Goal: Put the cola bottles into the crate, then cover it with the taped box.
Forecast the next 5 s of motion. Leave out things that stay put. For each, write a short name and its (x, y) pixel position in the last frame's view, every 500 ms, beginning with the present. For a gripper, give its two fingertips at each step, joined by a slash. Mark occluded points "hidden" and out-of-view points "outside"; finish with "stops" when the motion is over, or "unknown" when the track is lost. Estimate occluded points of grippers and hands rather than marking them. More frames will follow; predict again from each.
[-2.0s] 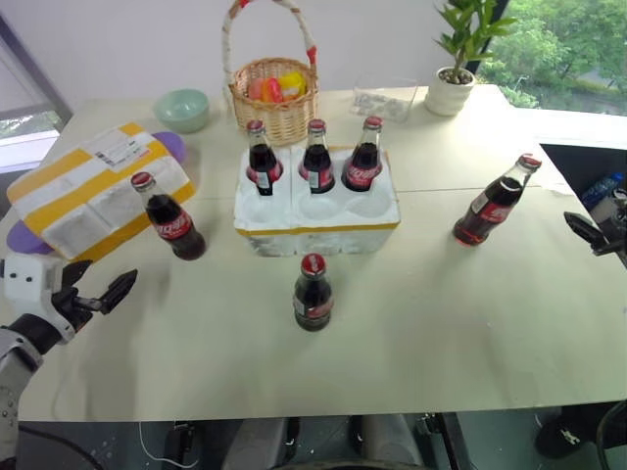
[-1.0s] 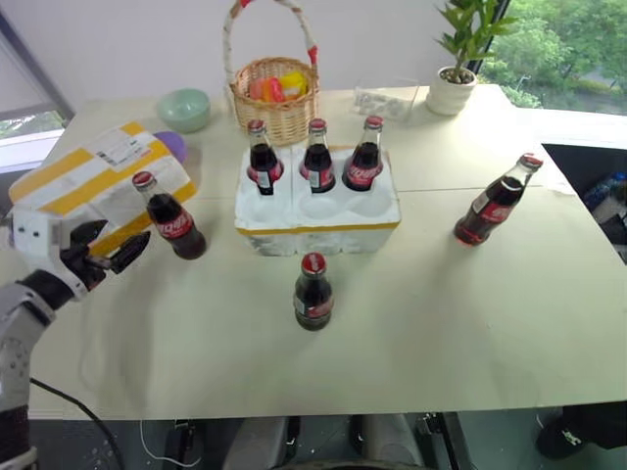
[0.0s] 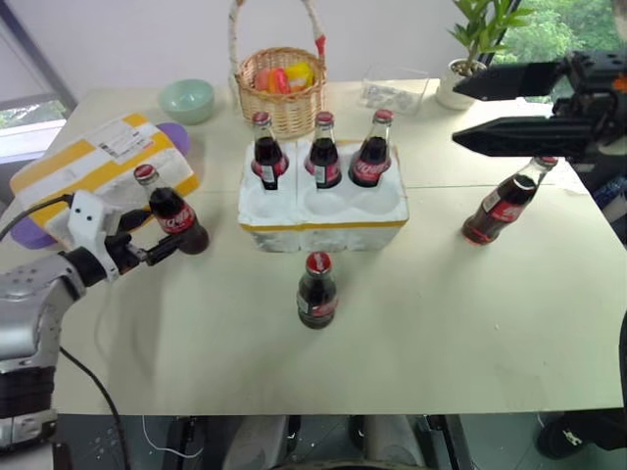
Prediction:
glass cola bottle: (173, 217) (173, 217) (174, 189) (175, 160) (263, 105) (240, 129) (260, 165) (265, 186) stops
left gripper: (156, 210)/(185, 236) (170, 204)/(201, 227) (177, 179)/(207, 204) (183, 155)/(213, 181) (273, 104)/(300, 137) (249, 125)/(275, 159) (262, 159)/(284, 195) (268, 175)/(283, 211) (209, 162)/(214, 210) (242, 239)/(238, 293) (246, 241)/(243, 294)
right gripper: (453, 89)/(451, 137) (443, 110)/(442, 155) (439, 121)/(436, 166) (435, 133)/(430, 177) (437, 145)/(427, 188) (446, 147)/(432, 188) (444, 146)/(429, 186) (443, 143)/(427, 183) (442, 168)/(428, 215) (392, 252)/(389, 303) (355, 263)/(350, 310)

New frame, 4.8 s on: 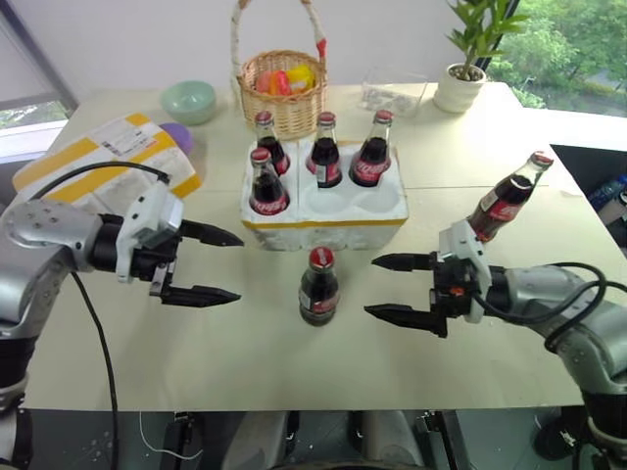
glass cola bottle: (316, 292) (316, 292) (318, 287) (331, 263) (345, 201) (335, 194) (325, 186) stops
left gripper: (245, 244)/(241, 297) (247, 237)/(245, 290) (248, 232)/(249, 285) (250, 226)/(251, 279) (250, 212)/(253, 263) (249, 195)/(258, 245) (248, 178)/(262, 228) (275, 182)/(284, 232) (294, 189)/(296, 241) stops
right gripper: (370, 261)/(363, 308) (333, 264)/(329, 313) (313, 265)/(308, 309) (323, 246)/(315, 283) (342, 191)/(329, 226) (335, 184)/(318, 217) (329, 177)/(308, 208) (402, 188)/(380, 223) (503, 214)/(467, 232) (535, 213)/(492, 217) (520, 206)/(478, 205)

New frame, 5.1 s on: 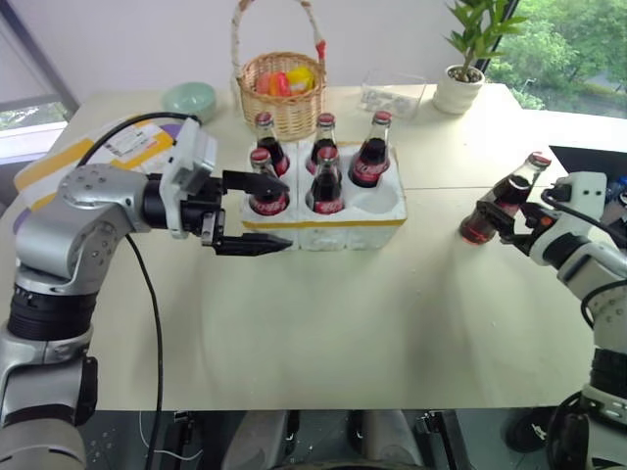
glass cola bottle: (500, 204) (500, 204) (491, 97) (408, 147) (368, 176) (373, 184) stops
white foam box with yellow tape: (103, 188) (103, 188) (103, 188) (103, 188) (103, 188) (103, 188) (103, 188) (103, 188) (98, 186) (136, 130) (214, 52)
left gripper: (290, 189)/(293, 243) (292, 187)/(296, 243) (284, 189)/(290, 243) (275, 183)/(284, 235) (270, 179)/(281, 231) (216, 164)/(242, 212) (39, 204)/(64, 224) (27, 215)/(55, 249) (32, 217)/(44, 236) (62, 162)/(71, 177) (109, 74)/(118, 93)
right gripper: (517, 205)/(476, 203) (507, 199)/(473, 204) (485, 102)/(451, 112) (407, 151)/(379, 170) (369, 174)/(341, 198) (396, 157)/(362, 185) (423, 105)/(410, 137) (424, 119)/(411, 159) (439, 119)/(421, 157) (455, 128)/(435, 164) (475, 139)/(452, 172)

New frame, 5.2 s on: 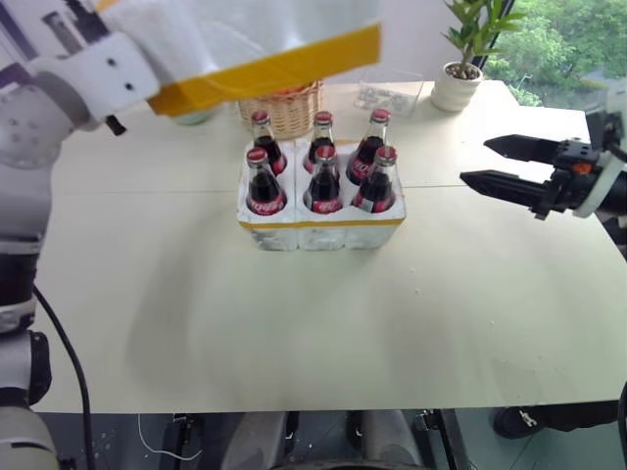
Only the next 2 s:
white foam box with yellow tape: (245, 22) (304, 101) (330, 131) (328, 139) (325, 153)
left gripper: (127, 39)/(137, 59) (197, 100)/(200, 115) (230, 123)/(232, 138) (218, 124)/(232, 158) (208, 152)/(227, 205)
right gripper: (483, 143)/(459, 175) (485, 150)/(461, 182) (483, 173)/(466, 211) (479, 178)/(462, 216) (479, 178)/(463, 216)

